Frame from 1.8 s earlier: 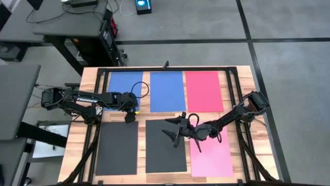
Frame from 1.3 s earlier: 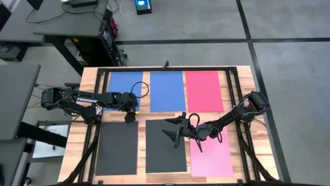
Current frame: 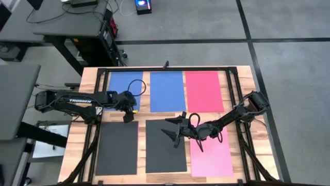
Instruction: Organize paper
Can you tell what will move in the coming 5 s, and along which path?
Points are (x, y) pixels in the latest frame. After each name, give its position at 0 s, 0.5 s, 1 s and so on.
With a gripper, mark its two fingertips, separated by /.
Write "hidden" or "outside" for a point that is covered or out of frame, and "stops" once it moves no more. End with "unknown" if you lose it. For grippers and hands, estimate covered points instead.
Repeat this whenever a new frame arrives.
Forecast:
robot's left gripper: (134, 105)/(136, 113) (131, 105)/(133, 113) (131, 105)/(133, 112) (131, 106)/(133, 113) (131, 106)/(134, 113) (132, 107)/(134, 114) (132, 108)/(134, 114) (133, 107)/(135, 113) (129, 106)/(132, 113) (126, 107)/(129, 113) (126, 109)/(129, 116)

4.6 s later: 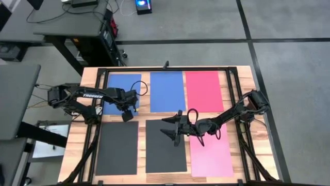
robot's left gripper: (126, 107)/(129, 114) (126, 109)/(129, 116) (127, 109)/(129, 116) (126, 110)/(129, 115) (128, 109)/(130, 115) (129, 108)/(131, 114) (130, 108)/(132, 114) (129, 102)/(131, 108) (131, 103)/(133, 109) (130, 109)/(132, 115) (131, 109)/(132, 115)
robot's right gripper: (160, 129)/(162, 119) (159, 123)/(161, 115) (158, 121)/(161, 113) (152, 116)/(156, 108) (142, 121)/(144, 112) (139, 113)/(143, 107) (137, 110)/(141, 105) (134, 112)/(137, 106) (135, 118)/(137, 110) (138, 125)/(139, 115) (140, 129)/(142, 119)

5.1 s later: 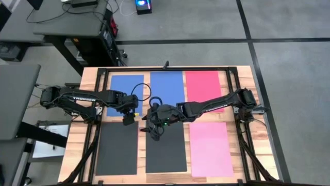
robot's left gripper: (131, 109)/(132, 115) (133, 108)/(134, 115) (124, 107)/(125, 114) (126, 109)/(126, 116) (126, 106)/(126, 114) (126, 96)/(126, 103) (125, 95)/(125, 103) (123, 105)/(123, 113) (121, 103)/(122, 111) (121, 102)/(124, 109) (114, 105)/(120, 110)
robot's right gripper: (141, 130)/(142, 120) (157, 131)/(158, 119) (167, 110)/(168, 101) (166, 108)/(167, 99) (166, 108)/(167, 99) (166, 107)/(167, 98) (160, 105)/(163, 97) (155, 105)/(157, 97) (153, 102)/(155, 94) (149, 105)/(151, 96) (152, 104)/(152, 95)

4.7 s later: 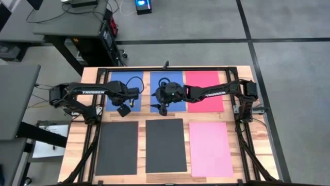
robot's left gripper: (115, 101)/(120, 108) (115, 109)/(122, 113) (115, 113)/(122, 116) (119, 108)/(126, 110) (121, 105)/(128, 107) stops
robot's right gripper: (151, 105)/(152, 96) (152, 105)/(153, 95) (153, 106)/(153, 97) (151, 106)/(151, 97) (148, 103)/(148, 94) (144, 101)/(143, 92) (143, 96)/(142, 88) (140, 94)/(140, 86) (138, 97)/(136, 89) (138, 95)/(137, 87) (138, 94)/(137, 86)

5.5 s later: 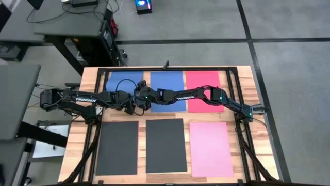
blue paper sheet: (124, 88) (124, 88) (125, 88) (127, 89) (128, 90) (128, 90) (128, 90) (130, 90) (131, 90) (134, 90) (137, 92)
robot's left gripper: (121, 104)/(128, 107) (121, 104)/(128, 107) (121, 104)/(128, 108) (121, 96)/(127, 102) (122, 93)/(127, 101) (120, 93)/(125, 100) (116, 96)/(121, 102) (117, 99)/(119, 100) (120, 96)/(120, 96) (125, 93)/(125, 93) (138, 90)/(138, 90)
robot's right gripper: (136, 96)/(135, 90) (136, 93)/(136, 92) (137, 91)/(137, 91) (137, 90)/(137, 90) (138, 92)/(138, 92) (137, 92)/(137, 92) (137, 92)/(137, 92) (137, 93)/(137, 93) (136, 91)/(136, 91) (149, 93)/(149, 93) (167, 91)/(167, 91)

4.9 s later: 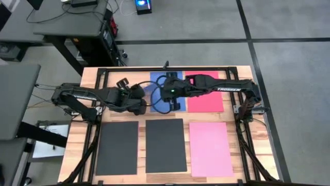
blue paper sheet: (138, 92) (135, 91) (134, 94) (135, 94) (136, 94) (136, 94) (137, 92) (138, 90) (142, 88) (159, 88) (168, 90)
robot's left gripper: (138, 91)/(138, 91) (135, 90)/(135, 90) (136, 94)/(136, 94) (136, 95)/(136, 95) (135, 94)/(135, 94) (133, 93)/(133, 93) (120, 99)/(121, 100) (118, 99)/(121, 103) (115, 100)/(120, 104) (121, 100)/(126, 105) (128, 103)/(132, 109)
robot's right gripper: (164, 91)/(164, 91) (174, 95)/(174, 95) (166, 88)/(167, 83) (146, 100)/(145, 90) (146, 96)/(146, 95) (146, 95)/(146, 95) (146, 94)/(146, 94) (148, 89)/(148, 89) (149, 88)/(149, 88) (162, 81)/(162, 81) (167, 80)/(167, 80)

